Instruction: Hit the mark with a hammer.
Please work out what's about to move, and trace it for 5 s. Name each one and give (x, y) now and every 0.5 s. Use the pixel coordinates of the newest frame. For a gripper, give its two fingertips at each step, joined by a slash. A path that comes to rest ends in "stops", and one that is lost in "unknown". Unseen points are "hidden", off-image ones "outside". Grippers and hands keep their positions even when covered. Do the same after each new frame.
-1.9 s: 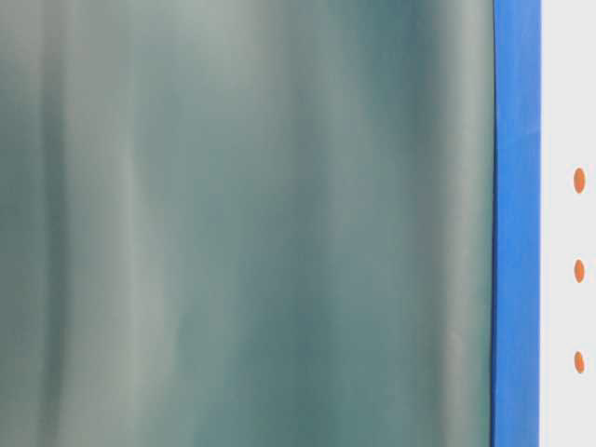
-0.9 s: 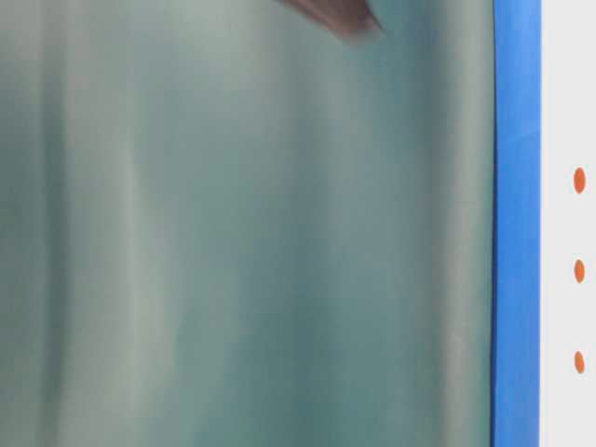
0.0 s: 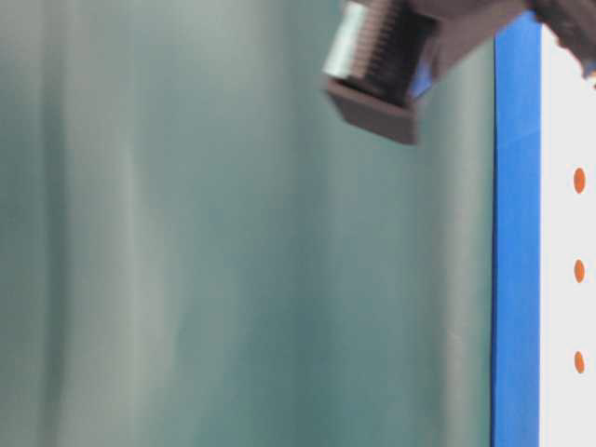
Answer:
wooden mallet: hidden hidden hidden hidden (439, 287) (352, 286) (296, 288) (283, 289) (281, 289) (281, 288) (287, 287)
robot's left gripper: outside outside outside outside outside outside outside outside outside (226, 445)/outside (225, 422)/outside
robot's right gripper: outside outside outside (515, 190)/(514, 196) (438, 240)/(437, 239) (363, 249)/(356, 249) (299, 264)/(284, 264) stops

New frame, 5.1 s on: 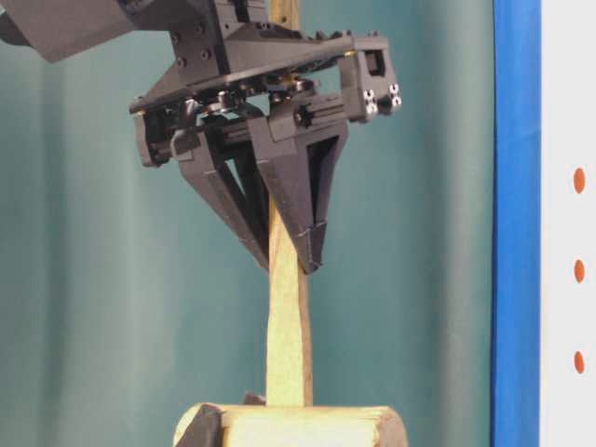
wooden mallet: (288, 287) (301, 285) (327, 289) (366, 289) (372, 291) (372, 291) (370, 292) (378, 288) (374, 232) (377, 223) (368, 252)
robot's left gripper: (222, 424)/(179, 442) (236, 422)/(193, 438) (241, 421)/(199, 437) (260, 424)/(257, 445) (258, 427)/outside (256, 428)/outside (254, 429)/outside (256, 425)/outside outside outside outside
robot's right gripper: (298, 262)/(282, 263) (306, 261)/(290, 261) (384, 249)/(294, 257) (382, 237)/(322, 250) (438, 249)/(383, 248) (420, 251)/(414, 251) (416, 252)/(412, 251) (415, 251)/(411, 250) (416, 151)/(413, 152) (411, 122)/(409, 122) (406, 183)/(404, 182)

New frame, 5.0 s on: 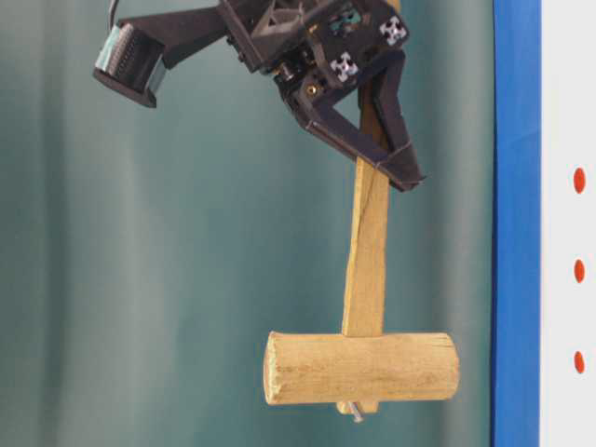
wooden mallet: (368, 253) (492, 256) (487, 257) (371, 204) (413, 183) (462, 163) (392, 102) (495, 83) (464, 96) (385, 147) (384, 235)
robot's right gripper: (406, 183)/(404, 182) (522, 181)/(518, 180) (535, 178)/(532, 176) (405, 119)/(404, 118) (479, 95)/(477, 94) (507, 83)/(504, 83) (408, 3)/(407, 4) outside outside (427, 14)/(426, 15) (429, 179)/(428, 179)

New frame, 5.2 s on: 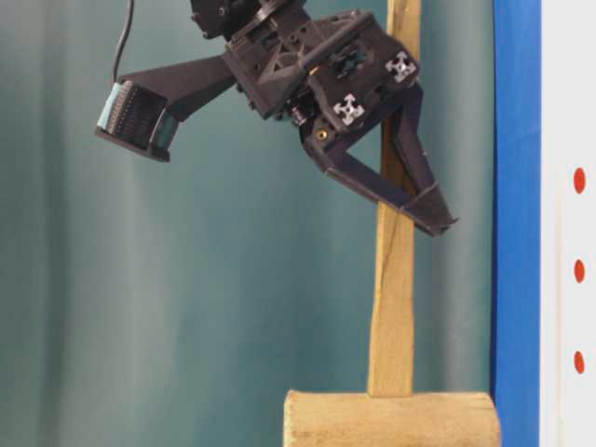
wooden mallet: (394, 279) (394, 279) (394, 279) (396, 281) (398, 282) (423, 285) (451, 287) (441, 290) (430, 293) (434, 290) (435, 284)
robot's left gripper: outside outside (308, 431)/outside (319, 385)/(320, 407) (329, 391)/(332, 405) (334, 392)/(335, 405) (375, 405)/(349, 404) (391, 414)/(339, 396) (383, 413)/(326, 395) (382, 407)/(325, 389) (400, 410)/(312, 379)
robot's right gripper: (434, 227)/(432, 225) (432, 230)/(431, 229) (432, 230)/(430, 229) (432, 230)/(431, 229) (433, 229)/(432, 228) (440, 231)/(428, 224) (430, 217)/(409, 209) (448, 219)/(408, 219) (485, 240)/(461, 239) (487, 237)/(477, 237) (486, 237)/(477, 237)

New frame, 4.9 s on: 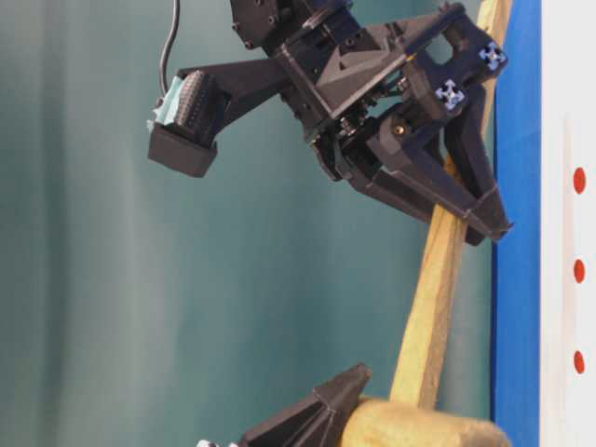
wooden mallet: (435, 289) (436, 270) (450, 236) (461, 234) (471, 246) (588, 269) (594, 340) hidden hidden hidden hidden
robot's left gripper: (385, 406)/(327, 386) (413, 423)/(318, 385) outside outside outside outside stops
robot's right gripper: (487, 237)/(477, 237) (484, 232)/(475, 232) (470, 136)/(462, 138) (471, 119)/(465, 122) (488, 98)/(483, 102) outside outside outside outside outside outside

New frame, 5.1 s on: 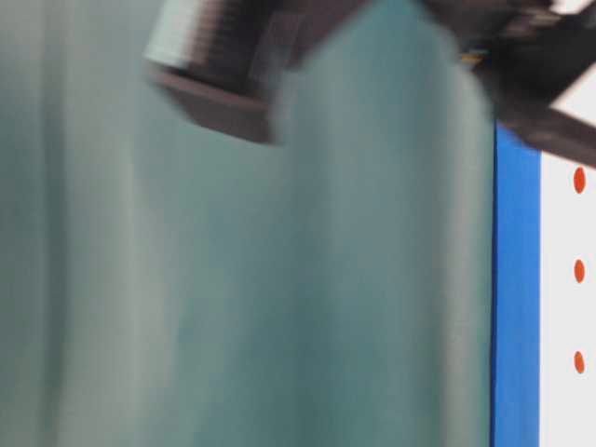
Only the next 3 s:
robot's right gripper: outside (562, 192)/(517, 193) (415, 160)/(414, 155) (273, 4)/(300, 33) outside outside outside

